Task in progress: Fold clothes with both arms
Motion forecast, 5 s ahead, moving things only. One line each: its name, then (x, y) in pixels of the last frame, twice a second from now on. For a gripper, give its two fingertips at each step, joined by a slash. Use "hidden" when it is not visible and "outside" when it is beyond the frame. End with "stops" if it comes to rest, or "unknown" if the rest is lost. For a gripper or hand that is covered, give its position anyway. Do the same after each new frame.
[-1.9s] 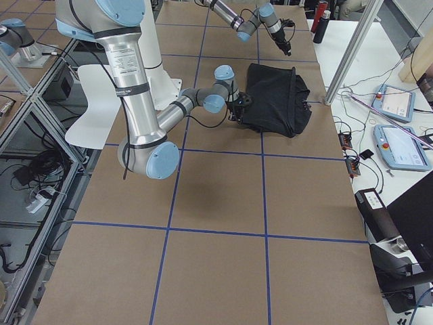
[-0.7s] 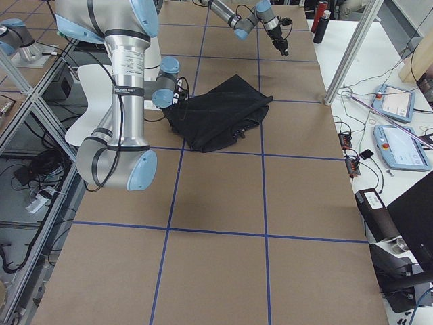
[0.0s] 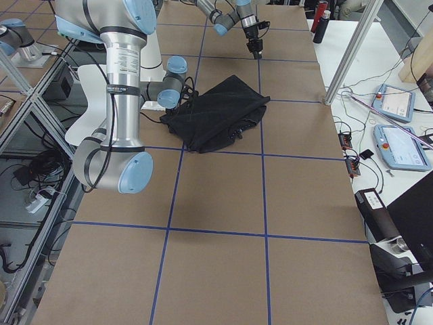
black garment: (217, 114) (217, 114) (217, 114) (217, 114) (221, 113) (232, 107) (244, 102) (248, 101) (252, 101) stops
robot's left gripper: (256, 60)/(259, 59) (234, 71)/(238, 72) (229, 76)/(233, 77) (230, 77)/(233, 79) (232, 77)/(232, 77) (249, 69)/(249, 69) (282, 70)/(282, 70) (298, 73)/(298, 73) (291, 66)/(295, 67) (276, 57)/(279, 58) (273, 54)/(275, 55)
robot's right gripper: (179, 103)/(172, 114) (209, 92)/(201, 105) (218, 90)/(210, 103) (219, 91)/(210, 104) (219, 91)/(210, 104) (221, 89)/(213, 102) (225, 88)/(216, 102) (233, 89)/(224, 103) (232, 89)/(224, 103) (214, 94)/(214, 104) (210, 103)/(215, 110)

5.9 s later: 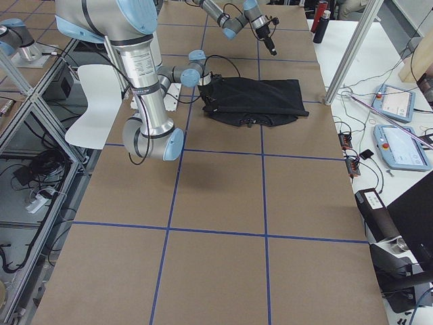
robot's right gripper: (208, 108)/(215, 114) (212, 111)/(219, 117) (210, 115)/(217, 121) (212, 106)/(217, 113) (220, 103)/(225, 110) (223, 104)/(228, 110) (223, 106)/(228, 112) (223, 105)/(228, 111) (223, 107)/(228, 113) (222, 110)/(227, 116) (223, 115)/(229, 121)

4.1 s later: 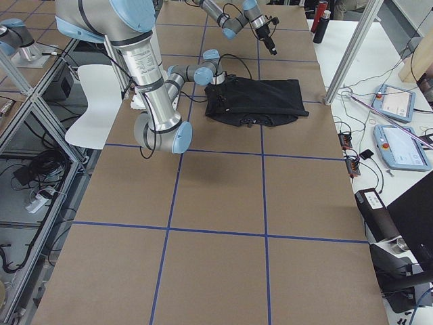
robot's right gripper: (223, 107)/(227, 113) (222, 111)/(227, 117) (223, 117)/(229, 123) (224, 112)/(230, 118) (231, 102)/(236, 108) (232, 105)/(237, 111) (232, 110)/(237, 116) (237, 120)/(243, 126) (241, 110)/(247, 117) (243, 103)/(249, 109) (242, 108)/(247, 114)

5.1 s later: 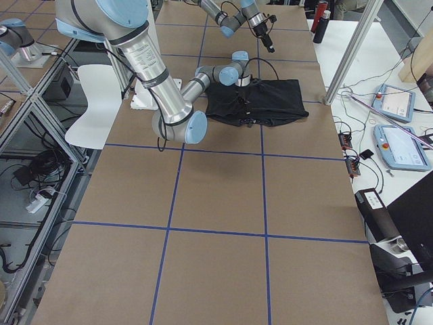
robot's right gripper: (242, 110)/(247, 117) (247, 121)/(253, 127) (252, 120)/(258, 127) (255, 108)/(260, 116) (243, 103)/(239, 112) (233, 112)/(225, 121) (225, 116)/(217, 124) (222, 119)/(213, 126) (219, 122)/(212, 128) (215, 125)/(215, 125) (215, 121)/(214, 122)

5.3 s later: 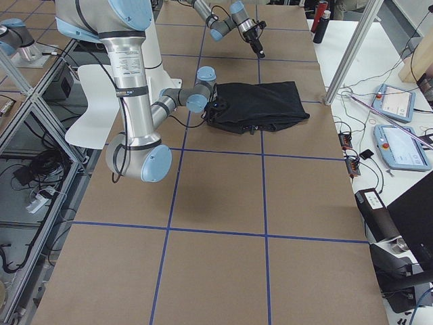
black garment: (256, 107) (251, 108) (247, 109) stops
robot's left gripper: (261, 58)/(264, 57) (232, 69)/(237, 68) (207, 76)/(213, 76) (195, 81)/(200, 81) (194, 83)/(198, 83) (194, 84)/(198, 84) (195, 84)/(198, 85) (196, 85)/(199, 86) (198, 86)/(198, 86) (197, 80)/(197, 80) (200, 66)/(200, 66)
robot's right gripper: (213, 121)/(212, 122) (205, 119)/(204, 119) (202, 119)/(201, 119) (201, 119)/(200, 119) (201, 119)/(200, 119) (201, 119)/(200, 119) (201, 119)/(200, 120) (200, 120)/(200, 120) (200, 120)/(200, 120) (200, 117)/(199, 118) (204, 105)/(203, 106)

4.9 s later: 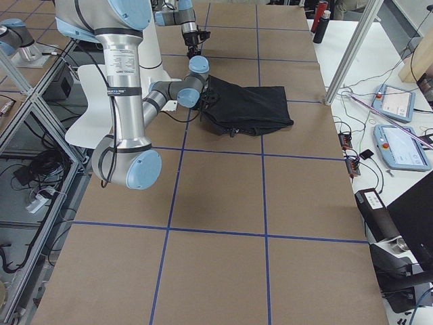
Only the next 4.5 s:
black garment: (244, 107) (252, 107) (258, 107) (262, 108) stops
robot's left gripper: (197, 70)/(197, 70) (218, 56)/(218, 56) (247, 57)/(247, 57) (264, 67)/(264, 67) (280, 69)/(284, 68) (282, 61)/(291, 59) (270, 52)/(273, 54) (262, 32)/(259, 36) (255, 9)/(251, 14) (245, 3)/(241, 7)
robot's right gripper: (200, 110)/(199, 110) (221, 99)/(220, 100) (252, 100)/(252, 100) (270, 108)/(270, 109) (290, 111)/(286, 116) (300, 109)/(293, 121) (299, 135)/(296, 150) (303, 171)/(307, 189) (287, 204)/(292, 227) (254, 208)/(257, 232)

